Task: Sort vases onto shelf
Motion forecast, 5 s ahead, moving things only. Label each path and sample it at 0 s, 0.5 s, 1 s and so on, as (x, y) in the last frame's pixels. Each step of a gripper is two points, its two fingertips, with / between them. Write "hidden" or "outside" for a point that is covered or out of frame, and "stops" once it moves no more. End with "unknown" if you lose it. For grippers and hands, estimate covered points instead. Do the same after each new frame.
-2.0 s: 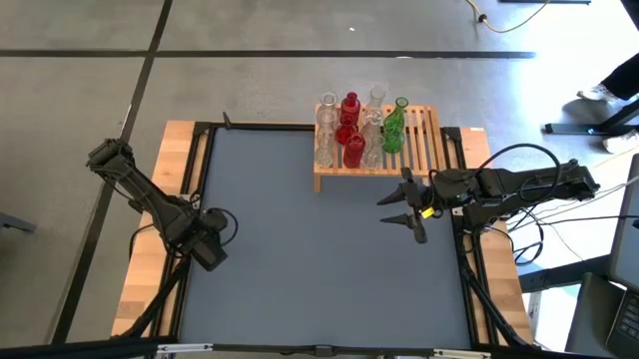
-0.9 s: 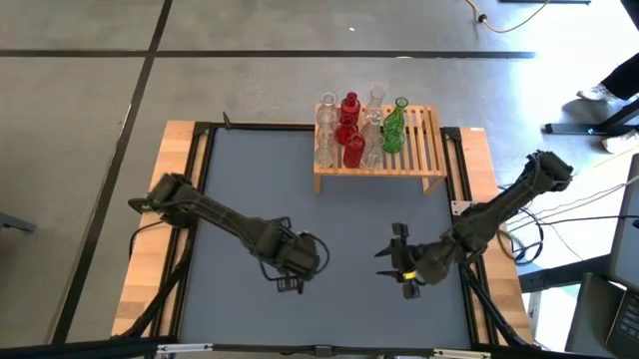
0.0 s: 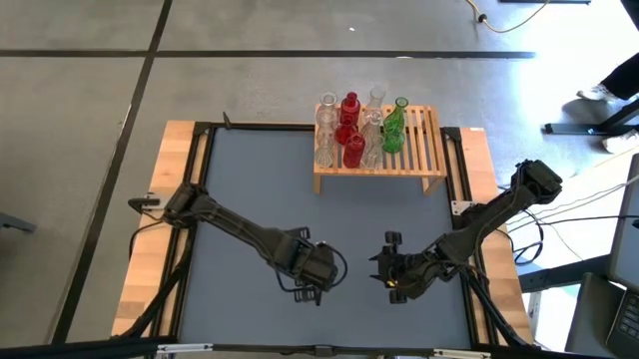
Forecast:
green glass vase: hidden hidden hidden (310, 272) (312, 272) (332, 259) (383, 207) (410, 170) (405, 158) (398, 155) (397, 155)
robot's left gripper: (309, 261)/(311, 272) (299, 267)/(298, 280) (277, 276)/(279, 288) (290, 277)/(291, 289) (290, 277)/(292, 288) (290, 279)/(292, 291) (292, 279)/(293, 291) (296, 270)/(299, 281) stops
robot's right gripper: (369, 275)/(369, 261) (361, 279)/(362, 263) (324, 282)/(327, 258) (304, 285)/(307, 260) (302, 274)/(303, 265) (321, 267)/(322, 257) (380, 207)/(383, 197) (408, 166)/(413, 158) (401, 150)/(406, 143) (392, 148)/(397, 141) (390, 150)/(398, 138)

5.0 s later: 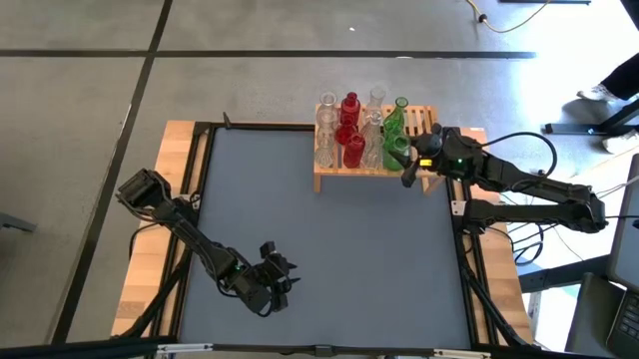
robot's left gripper: (297, 268)/(300, 278) (297, 268)/(300, 278) (301, 263)/(303, 274) (288, 235)/(288, 235) (271, 218)/(271, 218) (259, 211)/(259, 211) (256, 203)/(256, 203) (256, 194)/(256, 194) stops
robot's right gripper: (390, 150)/(398, 138) (394, 141)/(404, 127) (396, 154)/(400, 140) (387, 211)/(386, 208) (382, 230)/(382, 230) (391, 223)/(391, 223) (402, 217)/(402, 217) (400, 211)/(400, 211) stops

